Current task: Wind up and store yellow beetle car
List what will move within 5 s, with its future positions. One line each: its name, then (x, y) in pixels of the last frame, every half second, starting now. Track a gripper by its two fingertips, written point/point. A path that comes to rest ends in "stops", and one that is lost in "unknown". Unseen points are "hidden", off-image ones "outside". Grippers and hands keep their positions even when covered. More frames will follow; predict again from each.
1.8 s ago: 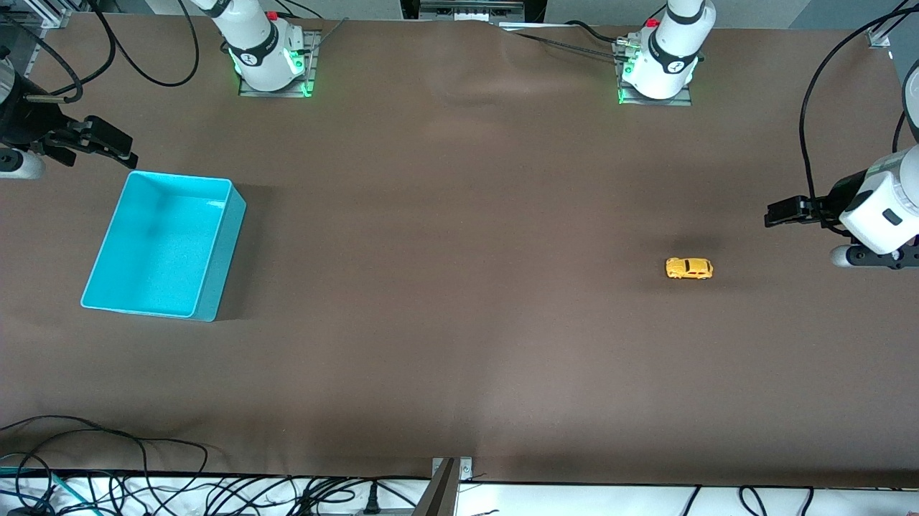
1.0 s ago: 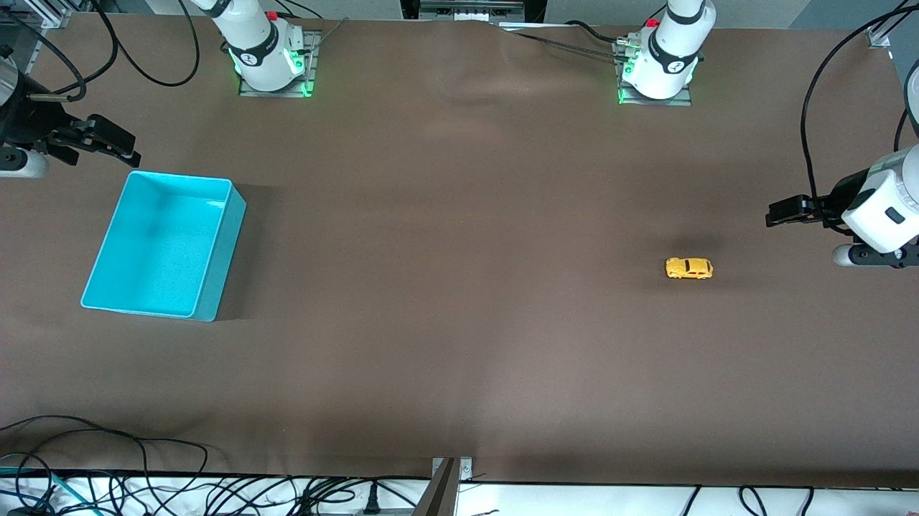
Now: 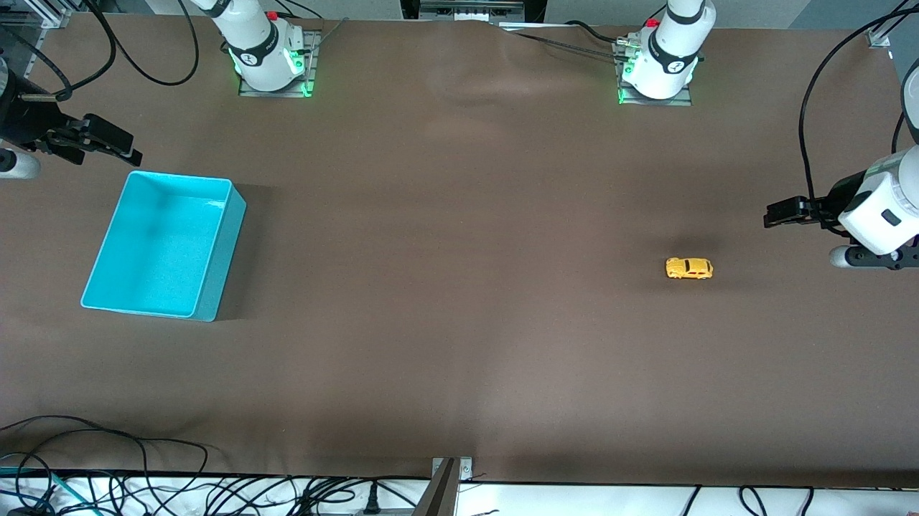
robot's left gripper: (768, 221)/(820, 222) (768, 221)/(820, 222) (767, 222)/(819, 223) (768, 224)/(819, 223) (768, 237)/(804, 205) (749, 275)/(752, 231) (722, 279)/(717, 239) (703, 276)/(694, 239) (693, 279)/(686, 244) (688, 280)/(683, 244) (685, 281)/(681, 247)
robot's right gripper: (84, 159)/(137, 160) (87, 164)/(139, 166) (88, 165)/(140, 166) (86, 165)/(139, 167) (91, 165)/(146, 166) (95, 166)/(150, 167) (106, 169)/(161, 168) stops

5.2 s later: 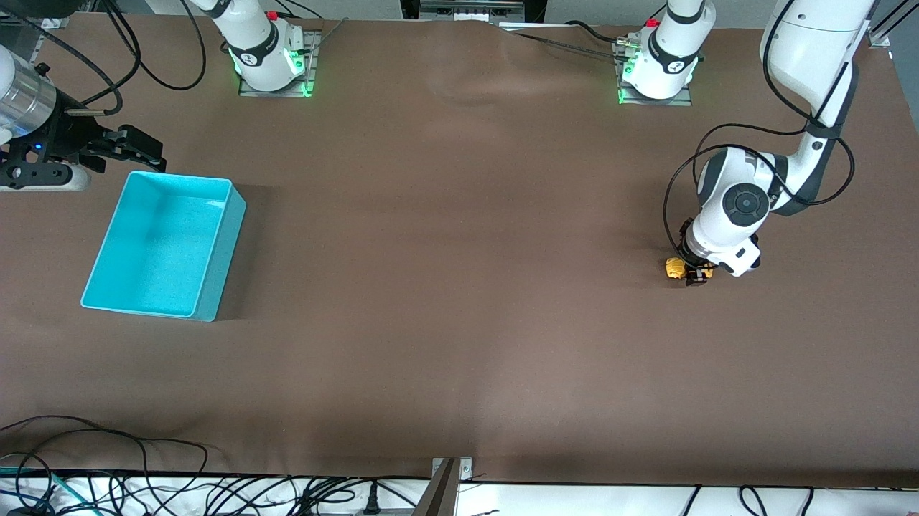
yellow beetle toy car: (689, 268) (689, 271) (660, 271) (649, 271) (664, 271) (688, 272) (703, 274) (714, 274) (715, 274) (714, 272) (658, 270)
robot's left gripper: (684, 279)/(681, 250) (685, 277)/(683, 260) (657, 280)/(654, 264) (642, 279)/(639, 262) (662, 280)/(659, 263) (684, 281)/(682, 264) (700, 281)/(699, 264) (710, 282)/(709, 265) (711, 282)/(710, 265) (708, 285)/(708, 258) (709, 287)/(707, 254)

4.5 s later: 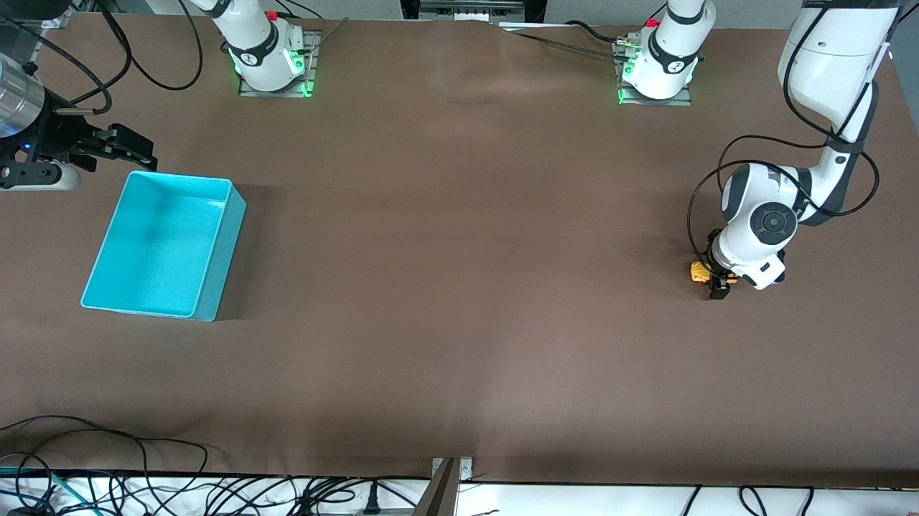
yellow beetle toy car: (714, 272) (655, 270) (597, 267) (435, 263) (276, 261) (263, 264) stops
robot's left gripper: (708, 285)/(707, 257) (709, 287)/(707, 254) (710, 289)/(707, 254) (721, 297)/(717, 261) (741, 299)/(742, 259) (763, 299)/(780, 257) (782, 266)/(824, 234) (784, 231)/(839, 215) (768, 227)/(822, 216) stops
robot's right gripper: (96, 166)/(152, 165) (96, 166)/(152, 165) (96, 166)/(152, 165) (96, 166)/(152, 165) (96, 166)/(152, 165) (98, 166)/(153, 165) (109, 174)/(164, 173) (150, 214)/(201, 210) (170, 232)/(216, 227) (205, 240)/(247, 230) (217, 251)/(250, 224)

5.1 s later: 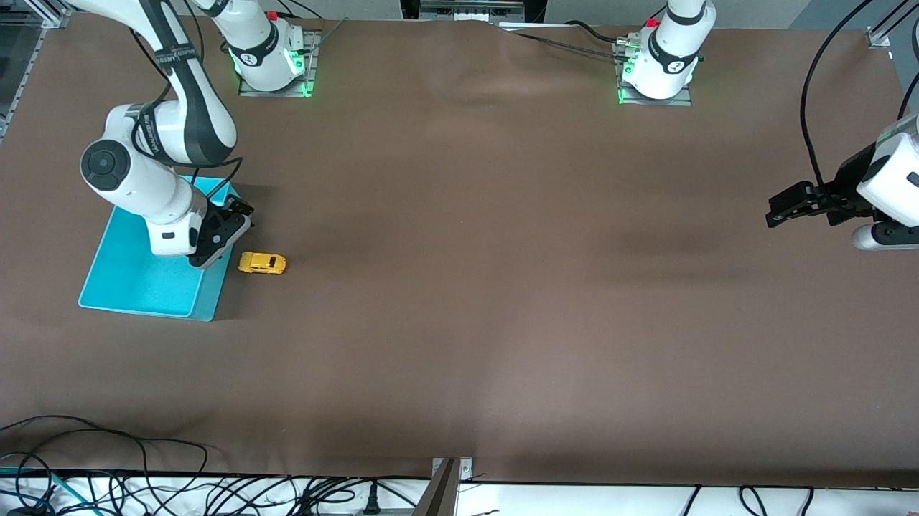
yellow beetle toy car: (263, 264) (263, 264) (263, 263) (265, 260) (266, 258) (253, 246) (228, 228) (179, 218) (157, 212) (165, 215) (168, 218)
robot's right gripper: (218, 254)/(247, 225) (250, 269)/(268, 235) (252, 281)/(266, 247) (256, 272)/(269, 239) (261, 265)/(267, 248) (257, 253)/(262, 236) (226, 235)/(231, 216) (170, 229)/(169, 210) (150, 223)/(144, 207) (169, 222)/(161, 208) (170, 228)/(163, 214)

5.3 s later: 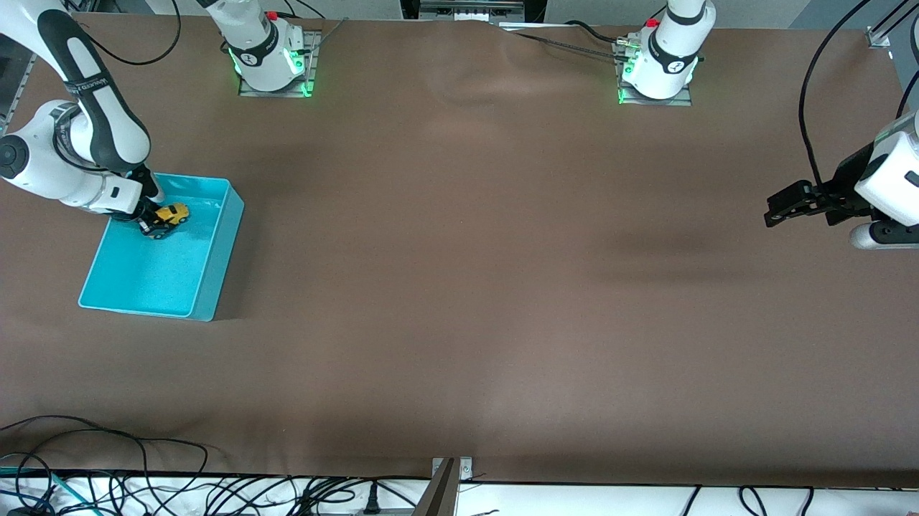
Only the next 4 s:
robot's right gripper: (169, 227)/(162, 213) (163, 231)/(149, 201) (136, 234)/(122, 200) (112, 249)/(108, 208) (106, 231)/(118, 187) (111, 217)/(157, 181) (134, 198)/(185, 182) (121, 183)/(175, 171) (110, 189)/(166, 177)

